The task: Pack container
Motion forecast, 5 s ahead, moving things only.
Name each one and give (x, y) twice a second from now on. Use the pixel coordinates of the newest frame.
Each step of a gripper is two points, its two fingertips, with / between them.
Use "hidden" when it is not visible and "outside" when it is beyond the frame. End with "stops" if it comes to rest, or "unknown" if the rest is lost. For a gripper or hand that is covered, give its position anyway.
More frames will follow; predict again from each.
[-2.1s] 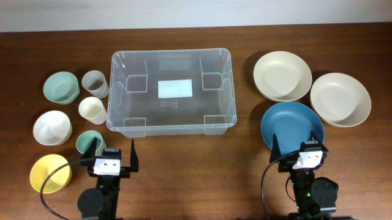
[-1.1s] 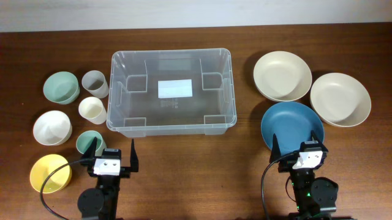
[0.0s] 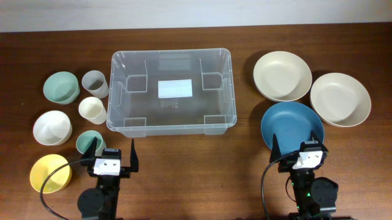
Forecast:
robot's right gripper: (275, 135)/(308, 132) (275, 135)/(308, 132) (274, 132)/(307, 128) (286, 117)/(322, 115) (292, 94)/(324, 102) (313, 91)/(343, 106) (314, 89)/(344, 104) (312, 104)/(340, 121) (315, 125)/(328, 151) (297, 132)/(311, 156) (300, 150)/(300, 150)

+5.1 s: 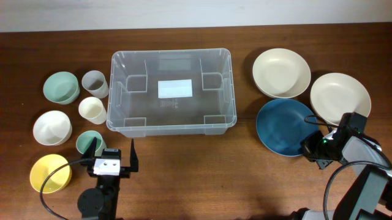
blue plate: (287, 127) (271, 109) (239, 67) (195, 67) (154, 90) (155, 92) (155, 95) (154, 98) stops
robot's right gripper: (300, 150)/(300, 150) (307, 142)/(307, 142) (313, 68)/(313, 68) (204, 72)/(204, 72) (184, 95)/(184, 95) (183, 95)/(184, 95) (180, 96)/(182, 97) (175, 100)/(180, 101) (171, 98)/(185, 102) (188, 63)/(209, 65) (306, 38)/(326, 62)

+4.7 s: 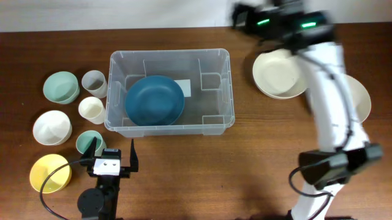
cream plate: (281, 73) (281, 73) (281, 73) (281, 73) (281, 73) (281, 73) (274, 64) (247, 35) (195, 42) (151, 89) (154, 98)
robot's right gripper: (238, 16)/(268, 27) (290, 55)/(305, 78) (272, 74)/(283, 99) (275, 80)/(283, 105) (276, 82)/(284, 107) (277, 84)/(284, 106) (280, 94)/(280, 94) (284, 34)/(284, 34) (197, 58)/(197, 58) (180, 91)/(180, 91) (179, 97)/(181, 97)

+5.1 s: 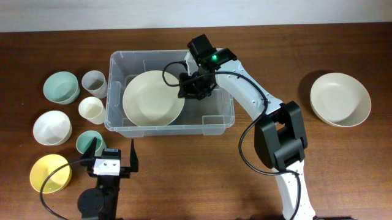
cream plate: (341, 100) (341, 100) (341, 100) (341, 100) (341, 100) (341, 100) (341, 100) (339, 97) (332, 84) (255, 22) (151, 84)
robot's right gripper: (179, 96)/(181, 96) (178, 96)/(179, 96) (170, 96)/(188, 97) (213, 33)/(248, 34) (350, 37)/(375, 66) (338, 101)/(348, 128) (332, 114)/(338, 139) (332, 119)/(335, 132) (339, 106)/(339, 106) (265, 32)/(265, 32) (181, 83)/(181, 83)

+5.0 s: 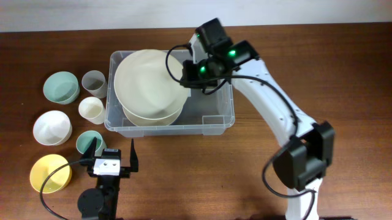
cream plate: (151, 84) (154, 94) (154, 94) (150, 99) stops
robot's left gripper: (97, 138)/(131, 140) (97, 138)/(131, 140) (97, 138)/(131, 140) (97, 138)/(131, 140) (97, 138)/(131, 140) (97, 138)/(131, 140) (97, 138)/(131, 140) (97, 138)/(131, 140) (97, 138)/(131, 140) (73, 126)/(116, 126) (42, 96)/(86, 94)
robot's right gripper: (181, 83)/(181, 83) (181, 93)/(181, 93) (180, 94)/(180, 94) (175, 97)/(177, 97) (167, 97)/(184, 98) (184, 53)/(210, 52) (349, 20)/(382, 42) (336, 78)/(361, 98) (330, 83)/(354, 103) stops

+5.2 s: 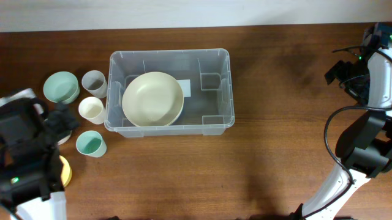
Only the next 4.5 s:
yellow bowl: (51, 174) (51, 174) (51, 174) (51, 174) (51, 174) (52, 171) (49, 160) (45, 134) (125, 96) (205, 59)
robot's left gripper: (20, 133)/(57, 110) (13, 174)/(34, 137) (25, 186)/(36, 151) (45, 198)/(51, 166) (55, 202)/(59, 171) (60, 196)/(63, 174) (62, 186)/(63, 181) (11, 152)/(11, 152) (94, 26)/(94, 26) (188, 63)/(188, 63)

